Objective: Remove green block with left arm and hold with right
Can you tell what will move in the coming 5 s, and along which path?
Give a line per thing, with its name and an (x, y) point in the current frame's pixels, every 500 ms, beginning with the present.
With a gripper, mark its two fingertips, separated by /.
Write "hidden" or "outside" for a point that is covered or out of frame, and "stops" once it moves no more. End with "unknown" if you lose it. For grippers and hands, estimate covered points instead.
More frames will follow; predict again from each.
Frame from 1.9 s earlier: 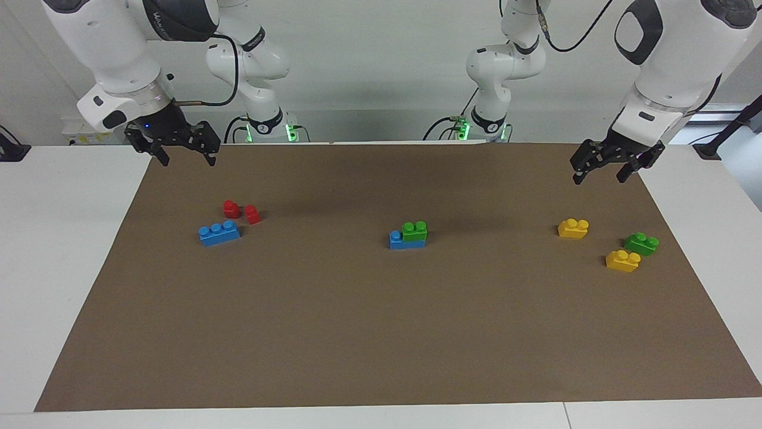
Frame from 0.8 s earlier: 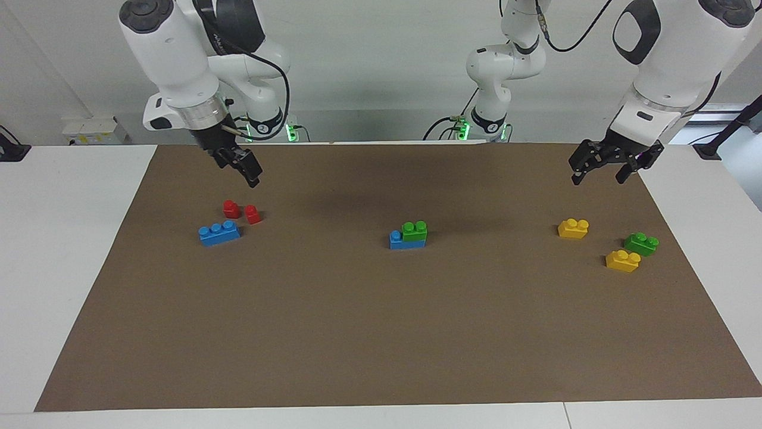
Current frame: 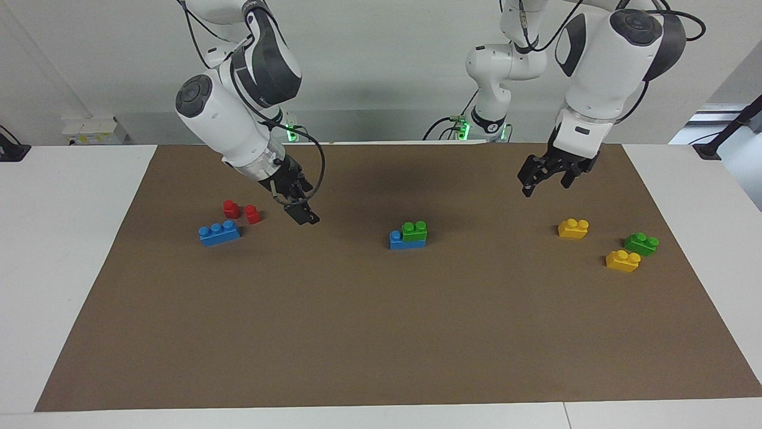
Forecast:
green block: (414, 231) (414, 231) (414, 231) (414, 231) (414, 231) (414, 231) (416, 232) (415, 233) (414, 234) (429, 228) (467, 227)
robot's left gripper: (530, 194)/(565, 185) (494, 203)/(522, 188) (456, 211)/(470, 188) (433, 220)/(431, 195) (425, 230)/(416, 205) (425, 234)/(415, 209) (421, 240)/(410, 215) (420, 241)/(411, 220) (418, 241)/(414, 232) (426, 236)/(422, 227) (472, 231)/(466, 222)
robot's right gripper: (310, 191)/(316, 220) (339, 206)/(344, 235) (356, 216)/(362, 244) (370, 225)/(375, 252) (387, 228)/(392, 254) (392, 231)/(396, 255) (394, 241)/(396, 250) (394, 241)/(395, 250) (393, 241)/(395, 251) (395, 242)/(397, 251) (389, 245)/(390, 255)

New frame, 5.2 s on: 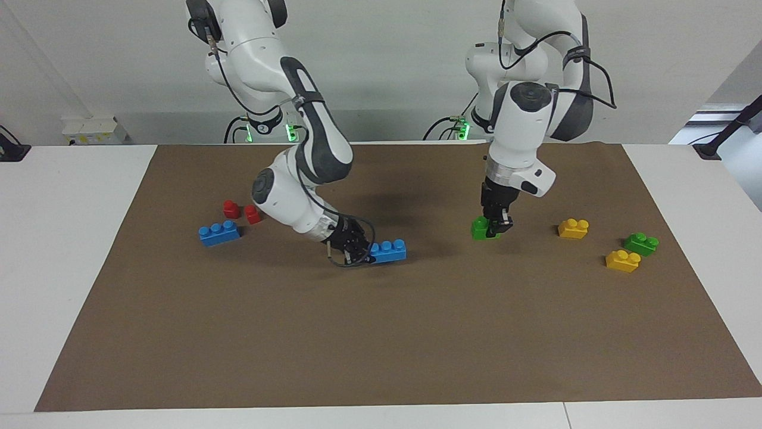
green block: (486, 228) (547, 234) (554, 247) (557, 261) (567, 268) stops
long blue block: (387, 251) (292, 264) (252, 262) stops
robot's left gripper: (492, 236)/(488, 226) (557, 243)/(554, 233) (559, 257)/(558, 246) (558, 270)/(556, 259) (571, 278)/(569, 267) (571, 283)/(570, 262) (578, 276)/(584, 251) (584, 239)/(608, 221) (586, 198)/(621, 188) (578, 168)/(616, 163) (576, 163)/(616, 159)
robot's right gripper: (371, 250)/(372, 261) (277, 262)/(277, 274) (237, 261)/(235, 272) (234, 261)/(232, 271) (235, 259)/(234, 271) (220, 238)/(218, 266) (198, 197)/(214, 217) (174, 155)/(214, 157) (166, 160)/(210, 159) (169, 159)/(213, 158) (171, 155)/(214, 154)

